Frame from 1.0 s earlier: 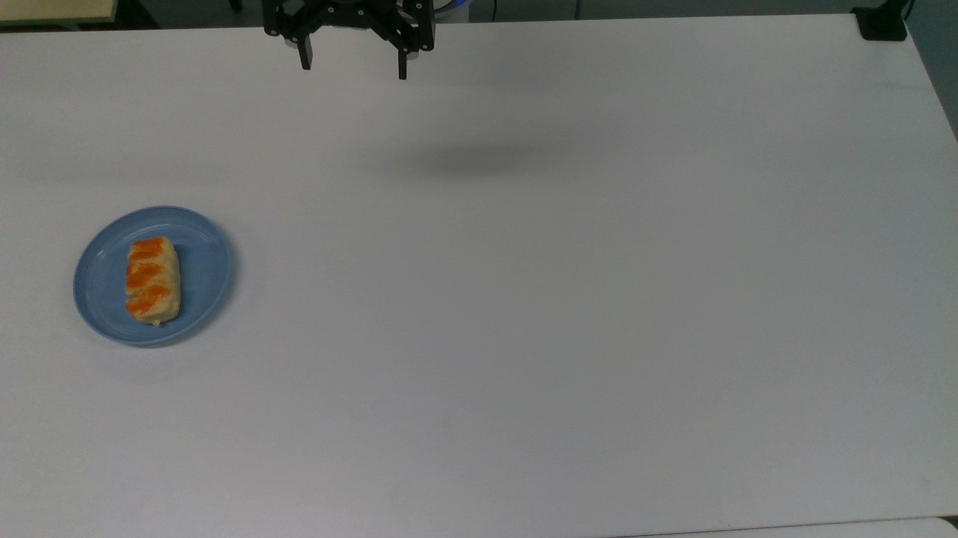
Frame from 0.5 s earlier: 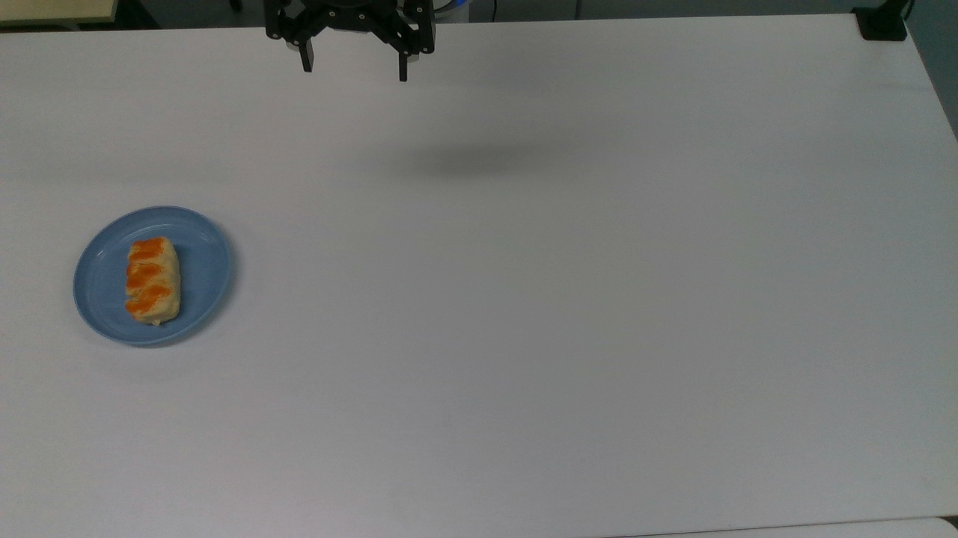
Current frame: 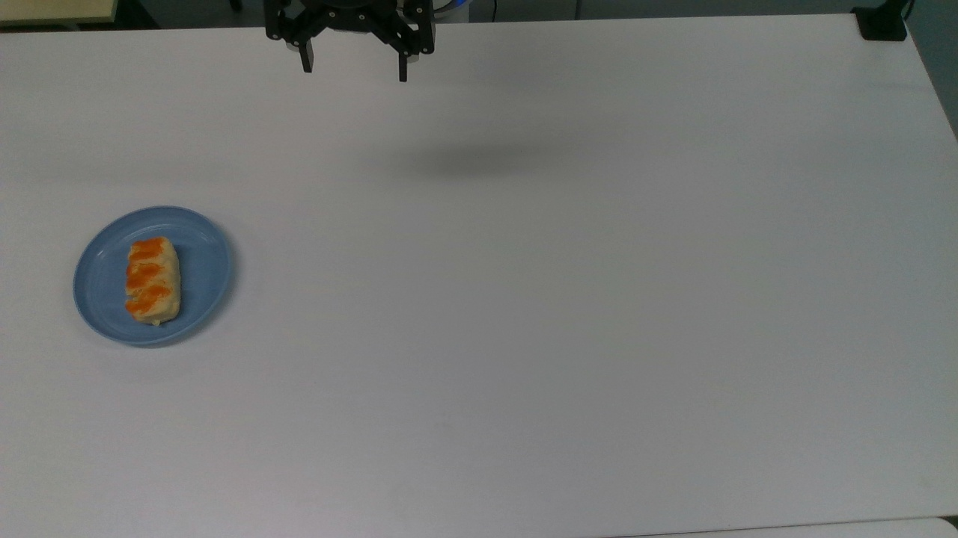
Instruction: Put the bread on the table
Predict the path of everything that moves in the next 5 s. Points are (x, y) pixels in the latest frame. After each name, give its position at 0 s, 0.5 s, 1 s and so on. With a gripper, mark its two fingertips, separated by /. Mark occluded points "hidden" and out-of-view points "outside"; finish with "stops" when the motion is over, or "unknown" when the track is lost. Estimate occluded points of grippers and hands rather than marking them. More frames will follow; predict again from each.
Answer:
golden braided bread roll: (153, 281) (153, 281) (153, 281) (153, 281) (146, 282) (146, 282) (218, 288) (364, 285) (516, 259) (564, 248) (561, 247)
gripper: (312, 66)/(397, 74) (236, 120)/(318, 132) (154, 228)/(227, 235) (124, 260)/(194, 266) (111, 279)/(175, 286) (123, 288)/(151, 291) (211, 290)/(240, 292) (339, 295)/(368, 297) (511, 261)/(541, 260) (538, 252)/(588, 251) (432, 166)/(511, 173)

